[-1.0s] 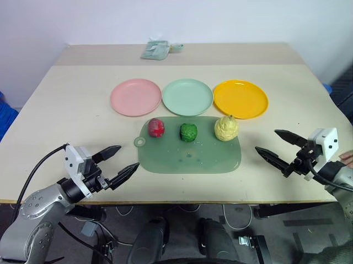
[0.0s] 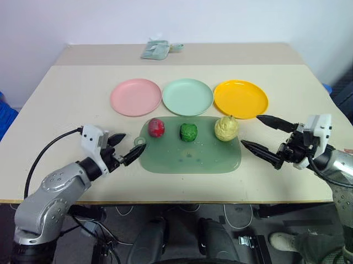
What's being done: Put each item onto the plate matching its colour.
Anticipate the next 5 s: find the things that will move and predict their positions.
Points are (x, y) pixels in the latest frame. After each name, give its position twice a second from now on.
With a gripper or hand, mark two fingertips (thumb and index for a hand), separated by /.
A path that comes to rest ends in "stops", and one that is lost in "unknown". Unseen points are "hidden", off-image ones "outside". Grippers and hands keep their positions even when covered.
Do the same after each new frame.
red fruit: (156, 128) (156, 128) (156, 128) (137, 104) (124, 90) (129, 98) (127, 98) (125, 99) (122, 99) stops
small round green vegetable: (188, 132) (188, 132) (188, 132) (188, 132) (188, 132) (188, 132) (186, 132) (185, 132) (182, 132) (181, 132) (174, 119)
pale yellow pear-shaped fruit: (227, 129) (227, 129) (227, 129) (227, 129) (227, 129) (227, 129) (224, 128) (222, 128) (219, 127) stops
left gripper: (126, 134)/(146, 144) (139, 126)/(158, 133) (149, 120)/(165, 125) (130, 99)/(145, 102) (117, 86)/(132, 88) (125, 87)/(142, 88) (126, 123)/(141, 138) (119, 140)/(131, 164) (113, 153)/(124, 178) (113, 154)/(125, 180) (114, 154)/(127, 180)
right gripper: (256, 116)/(240, 140) (242, 117)/(230, 143) (233, 118)/(223, 145) (237, 114)/(225, 141) (238, 109)/(224, 136) (237, 107)/(222, 131) (221, 111)/(206, 135) (199, 111)/(185, 134) (185, 113)/(174, 136) (183, 117)/(174, 139) (177, 110)/(169, 127)
human hand: (352, 168)/(345, 155) outside outside outside outside outside (352, 175)/(336, 161) (352, 175)/(333, 161) (350, 173)/(329, 158) stops

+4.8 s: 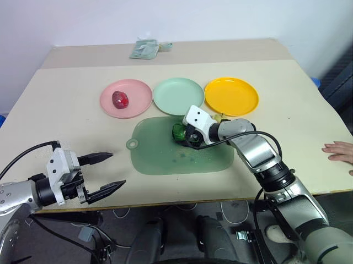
small round green vegetable: (180, 132) (165, 99) (167, 96) (173, 99) (179, 102) (181, 102) (181, 102) (181, 102) (181, 102) (183, 102) (184, 102)
pale yellow pear-shaped fruit: (218, 127) (217, 127) (216, 126) (214, 126) (215, 126) (217, 126) (218, 126) (227, 96) (233, 87) (234, 94) (236, 96)
left gripper: (114, 154)/(126, 180) (115, 154)/(129, 179) (117, 146)/(133, 170) (118, 137)/(136, 158) (120, 129)/(140, 146) (126, 129)/(146, 145) (128, 133)/(147, 147) (126, 132)/(147, 147) (125, 129)/(148, 143) (123, 128)/(145, 144) (121, 130)/(141, 147)
right gripper: (183, 122)/(175, 141) (169, 91)/(160, 105) (182, 74)/(170, 89) (202, 62)/(187, 78) (226, 67)/(208, 84) (222, 98)/(207, 114) (222, 113)/(208, 127) (232, 88)/(218, 99) (236, 78)/(221, 88) (247, 98)/(232, 109) (270, 122)/(252, 137)

